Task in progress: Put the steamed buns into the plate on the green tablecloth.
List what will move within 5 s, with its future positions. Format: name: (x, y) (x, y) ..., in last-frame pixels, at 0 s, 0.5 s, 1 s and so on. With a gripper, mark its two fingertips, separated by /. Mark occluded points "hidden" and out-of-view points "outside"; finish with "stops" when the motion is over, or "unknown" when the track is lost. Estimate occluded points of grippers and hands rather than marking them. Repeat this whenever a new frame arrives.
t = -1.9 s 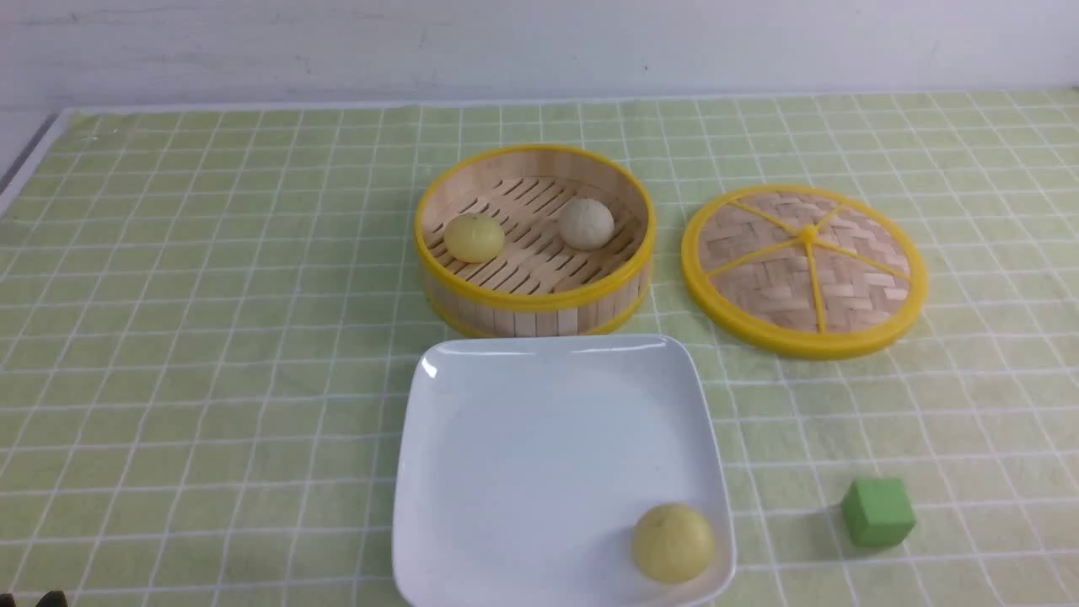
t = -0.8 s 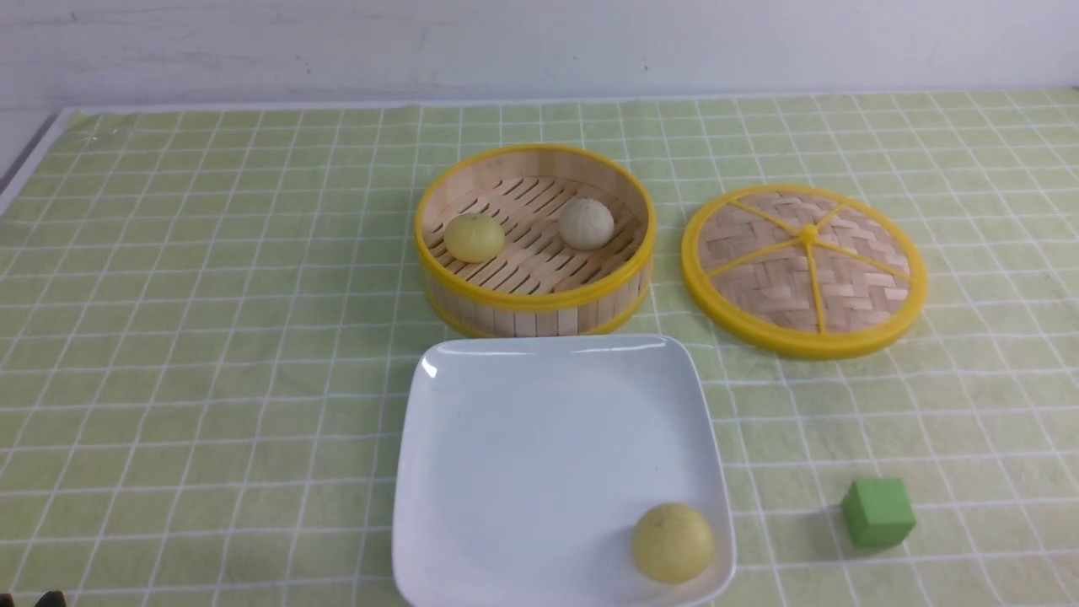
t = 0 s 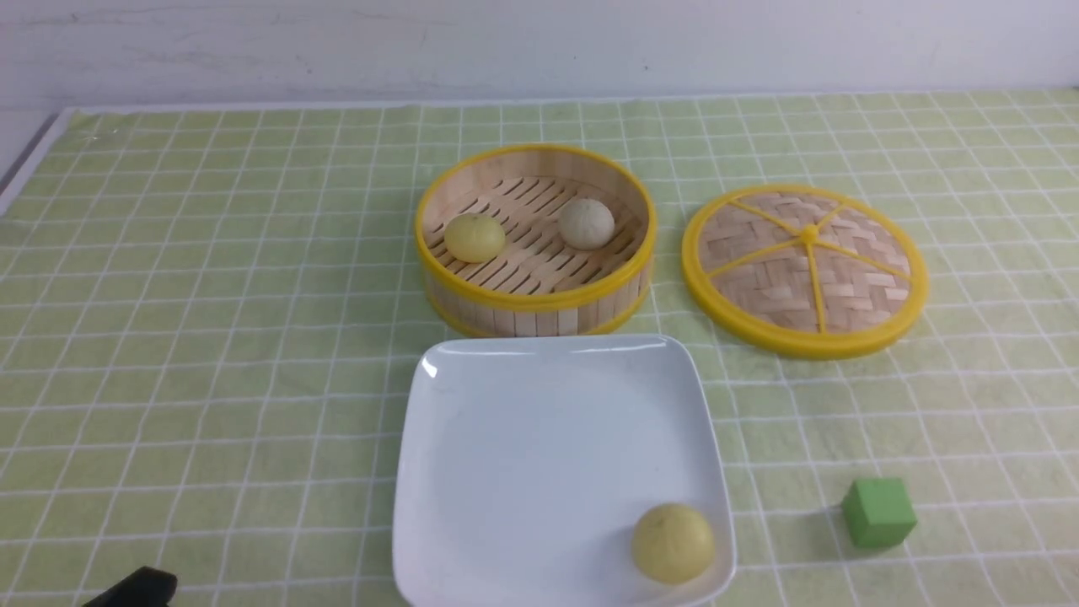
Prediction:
white steamed bun: (585, 224) (585, 224) (585, 224) (585, 224) (586, 224) (588, 224) (589, 224) (615, 224) (658, 224) (642, 383) (632, 456)
robot's left gripper: outside/(148, 585) (106, 547)/(106, 547) (208, 598)/(208, 598) (192, 585)/(221, 573) (178, 584)/(226, 567) (178, 582)/(227, 565) (178, 584)/(227, 568) (178, 582)/(227, 565) (179, 575)/(227, 559) (178, 550)/(226, 534) (198, 510)/(225, 500)
robot's right gripper: outside outside (844, 428)/(850, 429) (602, 253)/(640, 247) (570, 239)/(602, 230) (652, 143)/(653, 142) (579, 190)/(609, 182) (586, 228)/(599, 224) (659, 228)/(663, 226) (607, 444)/(647, 426) (703, 280)/(738, 269)

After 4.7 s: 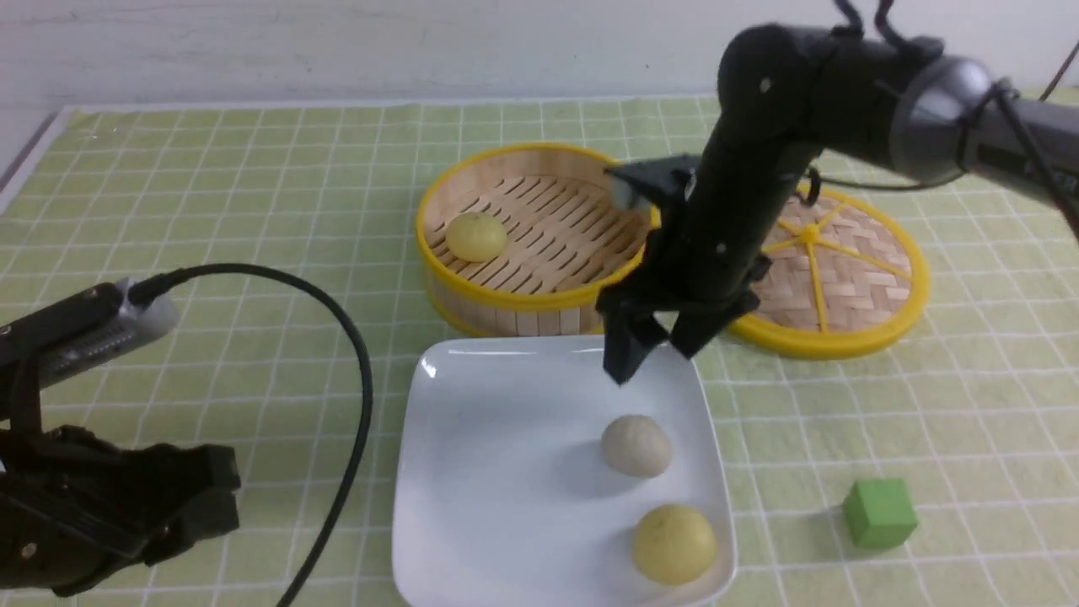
white steamed bun: (636, 447) (630, 463) (626, 475) stops
yellow steamed bun: (474, 238) (474, 238) (474, 238) (474, 238) hidden (456, 228) (542, 461) (556, 485) stops
robot's left gripper: (179, 528)/(225, 511) (255, 378)/(256, 378) (458, 209)/(482, 204) (463, 226)/(506, 233) (457, 212)/(460, 213) (429, 302)/(432, 302) (524, 433)/(554, 435) (473, 359)/(533, 371) (489, 358)/(489, 358) (482, 357)/(482, 357) (488, 335)/(490, 335)
robot's right gripper: (614, 371)/(676, 350) (825, 309)/(827, 309) (967, 488)/(967, 488) (934, 479)/(935, 478) (922, 481)/(924, 480) (927, 473)/(931, 471) (1019, 473)/(1023, 469) outside outside outside outside

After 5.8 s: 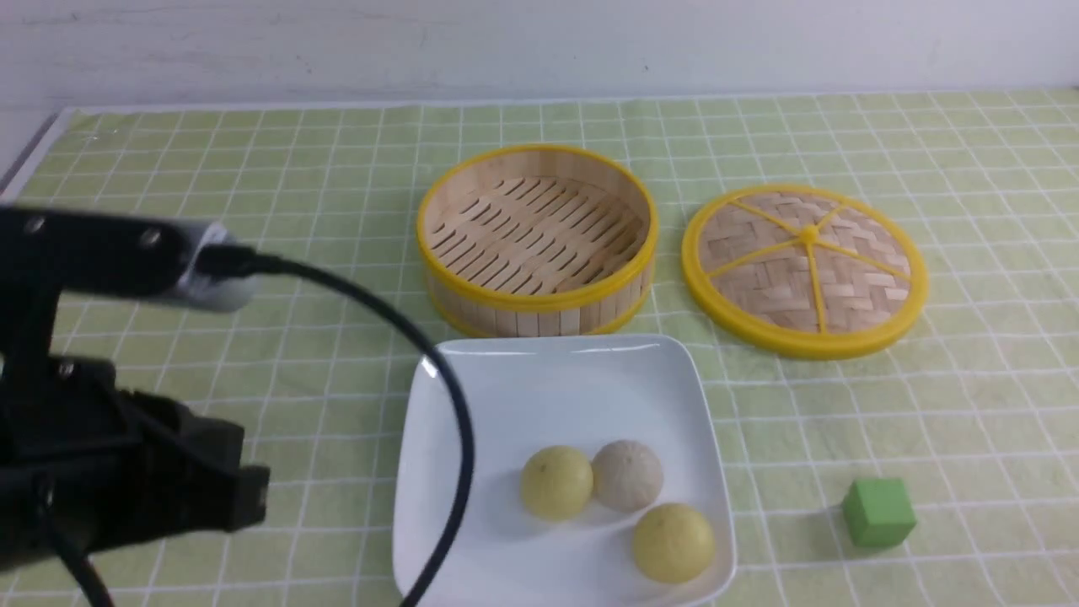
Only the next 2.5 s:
robot's left gripper: (226, 434)/(228, 434) (237, 518)/(240, 518) (213, 505)/(219, 505) (56, 587)/(65, 586) outside outside

